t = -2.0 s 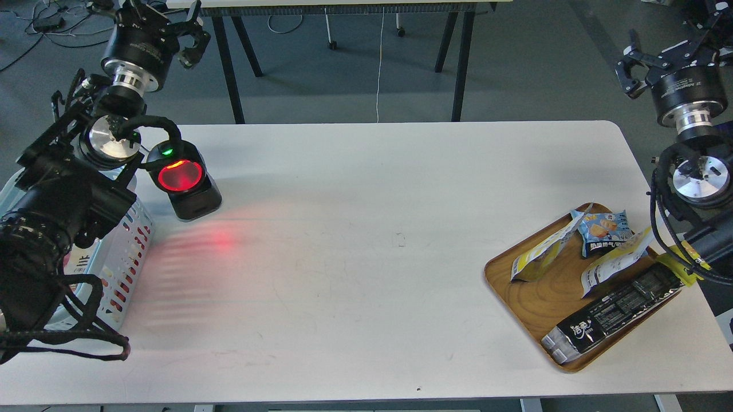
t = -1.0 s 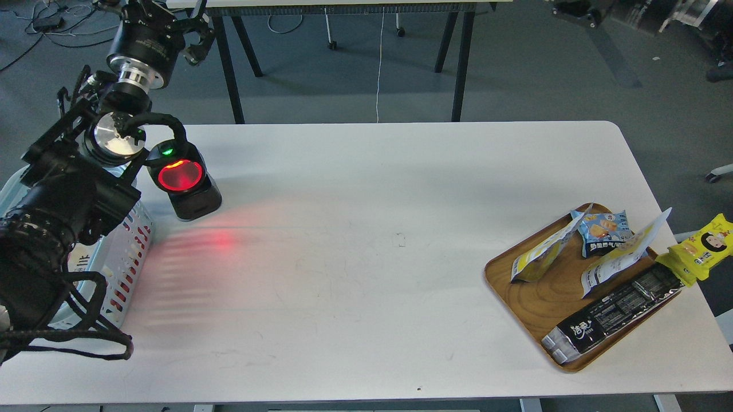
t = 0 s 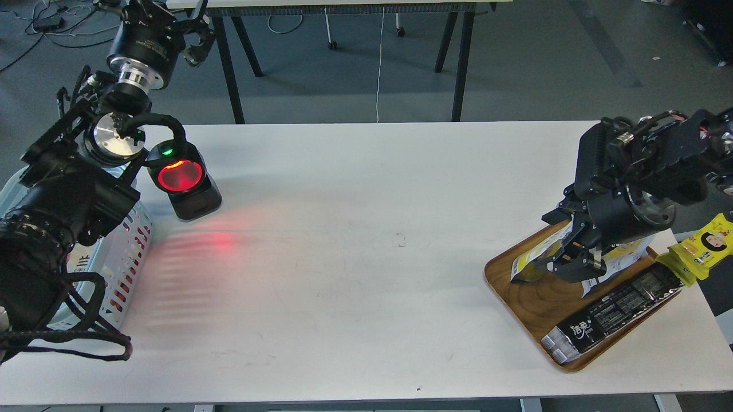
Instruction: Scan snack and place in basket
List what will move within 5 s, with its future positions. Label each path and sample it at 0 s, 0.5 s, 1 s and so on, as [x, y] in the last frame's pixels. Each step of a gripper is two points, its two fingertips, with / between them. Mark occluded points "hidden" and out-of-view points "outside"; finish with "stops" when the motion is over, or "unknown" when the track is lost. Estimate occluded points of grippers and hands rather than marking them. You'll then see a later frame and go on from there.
yellow and white snack pouch: [547, 248] [547, 248] [546, 253] [500, 233] [434, 214] [380, 245] [355, 251] [358, 251] [367, 259] stops
robot's left gripper: outside/[212, 11] outside/[209, 12] outside/[209, 13] outside/[209, 10] outside/[210, 12] outside/[210, 8] outside/[207, 6] outside/[204, 8] outside outside outside
robot's right gripper: [541, 266]/[549, 223] [555, 256]/[564, 223] [561, 241]/[561, 241] [543, 212]/[543, 212] [445, 202]/[445, 202] [393, 231]/[393, 231] [365, 233]/[365, 233] [362, 240]/[362, 218] [348, 136]/[369, 96] outside/[522, 18] outside

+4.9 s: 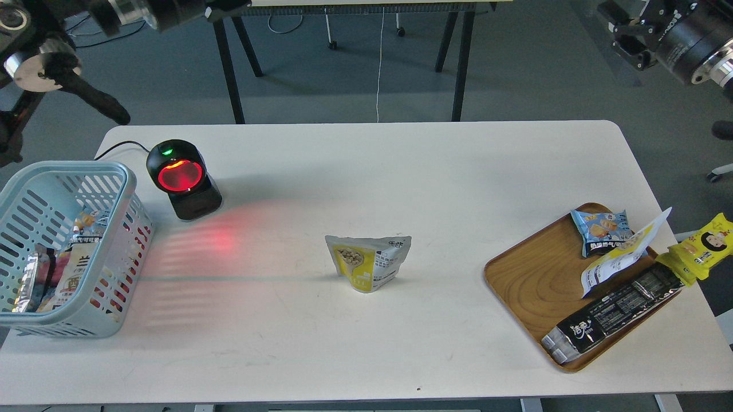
yellow and white snack pouch: [368, 260] [368, 260] [368, 260] [370, 261] [369, 259] [276, 219] [243, 211] [231, 203] [222, 187] [210, 184] [215, 186]
robot's left gripper: outside [415, 172]/[381, 143] [394, 250]/[377, 204] [373, 254]/[370, 245] [367, 245]/[367, 245] [276, 209]/[276, 209] [240, 196]/[240, 196] [228, 190]/[228, 190] [224, 170]/[224, 170] [202, 169]/[202, 169] [205, 171]/[205, 171]
robot's right gripper: outside/[605, 6] outside/[646, 32] [671, 36]/[611, 73] [656, 35]/[597, 72] [658, 39]/[600, 76] [666, 32]/[607, 70] [663, 19]/[604, 59] stops

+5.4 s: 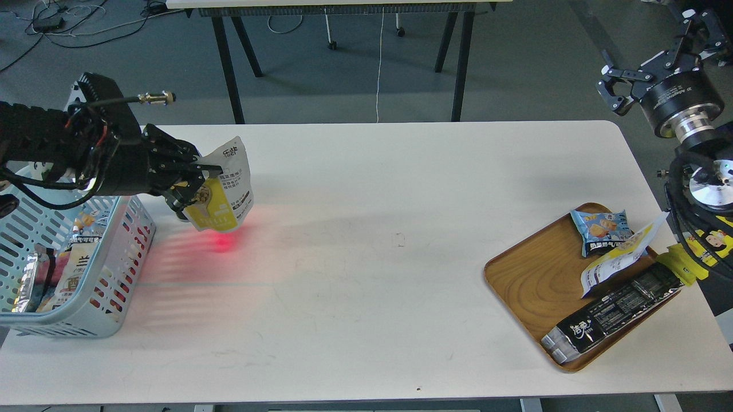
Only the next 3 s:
yellow and white snack pouch: [220, 188] [178, 150] [94, 149] [69, 194] [93, 209] [101, 206] [101, 206]
robot's left gripper: [215, 173]/[215, 173] [203, 166]/[203, 166] [68, 110]/[68, 110] [48, 179]/[28, 162] [97, 82]/[54, 71] outside outside/[151, 11]
robot's right gripper: [665, 14]/[605, 55] [666, 15]/[605, 56] [666, 14]/[606, 55] [669, 14]/[609, 55] outside/[619, 40] outside/[678, 1] outside/[638, 15]

